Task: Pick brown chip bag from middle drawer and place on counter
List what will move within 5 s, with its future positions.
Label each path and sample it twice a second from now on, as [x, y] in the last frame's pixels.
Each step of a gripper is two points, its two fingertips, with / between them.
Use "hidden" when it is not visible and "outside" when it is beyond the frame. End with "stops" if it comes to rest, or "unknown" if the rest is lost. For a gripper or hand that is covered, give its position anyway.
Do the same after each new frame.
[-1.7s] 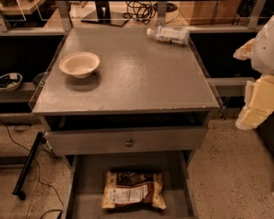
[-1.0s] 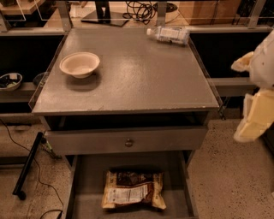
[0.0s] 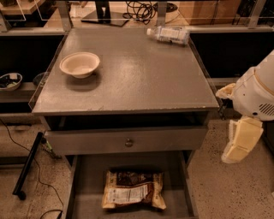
robot gripper: [217, 95]/[225, 160] [216, 97]/[225, 163] [214, 100]/[223, 168] [207, 112]/[216, 176] [198, 124]/[207, 186] [190, 131]/[200, 193] [176, 141]/[188, 204] [176, 143]/[186, 205] [175, 148]/[183, 207] [174, 152]/[180, 208] [169, 152]/[174, 206]

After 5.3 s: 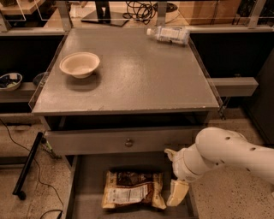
robot gripper: [165, 151]/[170, 204] [161, 152]/[165, 205] [157, 154]/[160, 207] [152, 160]/[156, 211] [146, 167]/[151, 217] [144, 167]/[148, 215] [142, 168]/[145, 213] [143, 167]/[145, 211] [145, 168]/[147, 210] [145, 171]/[146, 207] [144, 176]/[144, 200]

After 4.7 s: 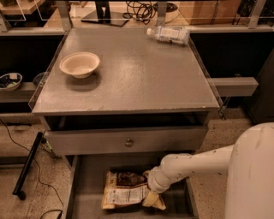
brown chip bag: [133, 190] [131, 190] [130, 189] [133, 189] [140, 188] [142, 186] [145, 185] [149, 182] [155, 176] [162, 168] [172, 157]
robot gripper: [144, 173]/[145, 205] [144, 177]/[144, 198] [144, 179]/[144, 195] [147, 179]/[146, 193] [153, 175]/[153, 188] [157, 172]/[157, 186] [160, 169]/[161, 183] [164, 166]/[166, 181] [173, 161]/[174, 176] [182, 154]/[183, 171] [193, 143]/[194, 160]

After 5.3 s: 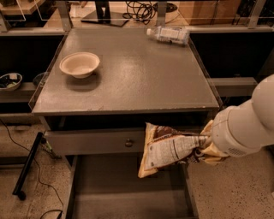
brown chip bag: [180, 148] [185, 136] [185, 117] [183, 93] [170, 83] [171, 79] [169, 68] [163, 70] [158, 73] [156, 76] [155, 80]
robot gripper: [201, 133]/[202, 151] [207, 122]/[208, 140] [206, 100]/[206, 119] [202, 74]/[201, 92] [188, 62]/[188, 80] [189, 58]/[188, 76] [186, 48]/[184, 65] [180, 51]/[178, 67] [174, 54]/[172, 70] [173, 58]/[170, 74] [171, 63]/[168, 78]

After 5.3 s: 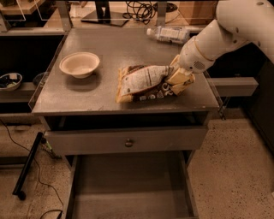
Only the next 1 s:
robot gripper: [170, 66]/[167, 81] [170, 64]/[168, 86] [167, 57]/[168, 99]

